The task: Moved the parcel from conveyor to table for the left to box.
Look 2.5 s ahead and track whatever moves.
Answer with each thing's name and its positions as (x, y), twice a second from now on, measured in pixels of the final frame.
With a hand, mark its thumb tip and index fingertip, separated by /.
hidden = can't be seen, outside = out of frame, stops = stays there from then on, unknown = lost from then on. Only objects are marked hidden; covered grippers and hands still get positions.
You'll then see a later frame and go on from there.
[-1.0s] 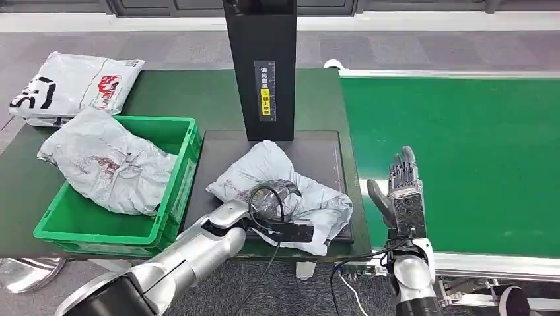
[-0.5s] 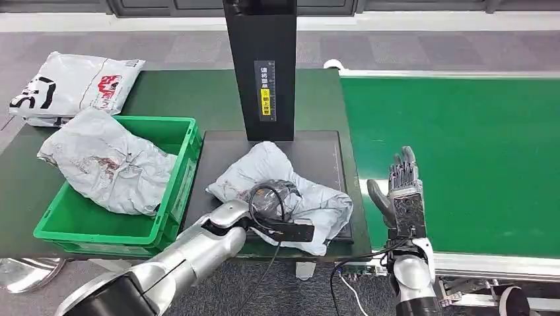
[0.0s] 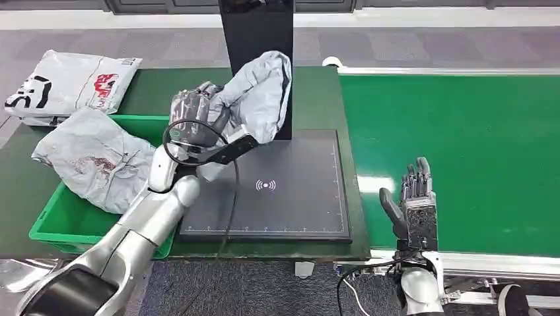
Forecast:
crumpled light gray parcel: (246, 106) (195, 104) (135, 103) (131, 123) (126, 142) (122, 158)
left robot hand: (227, 108)/(217, 87) (176, 104)/(163, 85) (124, 103)/(113, 86) (138, 115)/(126, 98) (151, 127)/(140, 110) (162, 136)/(150, 120)
right robot hand: (383, 189)/(422, 159) (388, 190)/(426, 159) (388, 186)/(426, 156) (387, 183)/(424, 154) (386, 180)/(423, 152) (386, 178)/(422, 150)

